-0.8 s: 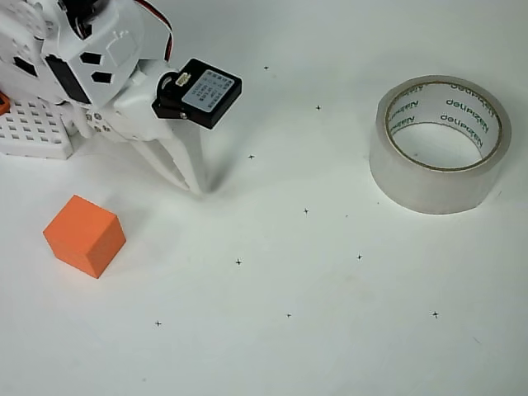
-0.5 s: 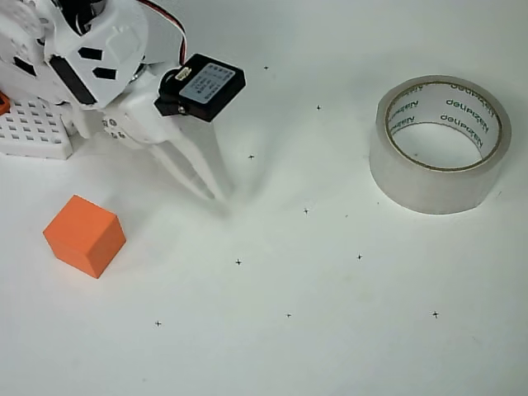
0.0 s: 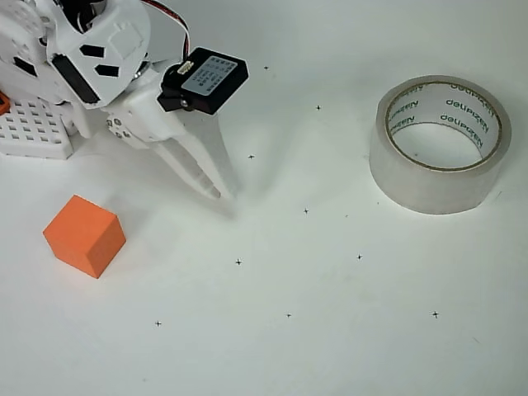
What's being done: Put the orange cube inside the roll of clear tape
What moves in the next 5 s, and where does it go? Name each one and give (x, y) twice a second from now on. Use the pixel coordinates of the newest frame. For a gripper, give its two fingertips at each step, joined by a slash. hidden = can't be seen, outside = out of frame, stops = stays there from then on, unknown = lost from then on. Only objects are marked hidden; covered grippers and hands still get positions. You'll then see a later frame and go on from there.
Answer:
orange cube: (84, 236) (84, 236) (84, 236) (84, 236) (84, 236) (84, 236) (84, 236) (79, 233) (82, 232) (158, 191) (234, 151)
white robot gripper: (219, 198)/(232, 200) (179, 184)/(194, 191) (115, 168)/(149, 182) (82, 171)/(135, 195) (61, 183)/(127, 211) (56, 204)/(124, 232) (51, 217)/(120, 246) (54, 212)/(111, 243) (61, 212)/(114, 241) (131, 173)/(191, 196) (201, 134)/(268, 151)

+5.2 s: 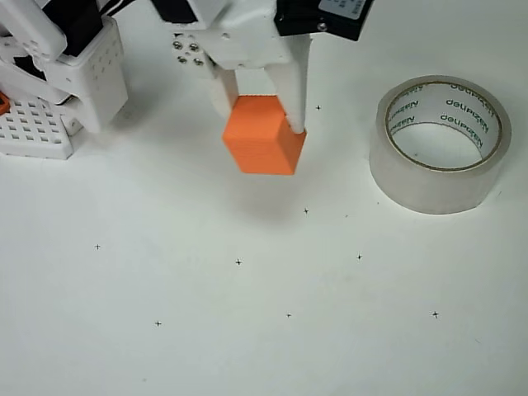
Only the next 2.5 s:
orange cube: (265, 134) (357, 87) (394, 81) (423, 89) (433, 104) (430, 131)
white robot gripper: (229, 119)/(299, 133) (322, 86)/(390, 79) (359, 80)/(425, 73) (389, 94)/(452, 79) (398, 103)/(464, 87) (392, 114)/(475, 96)

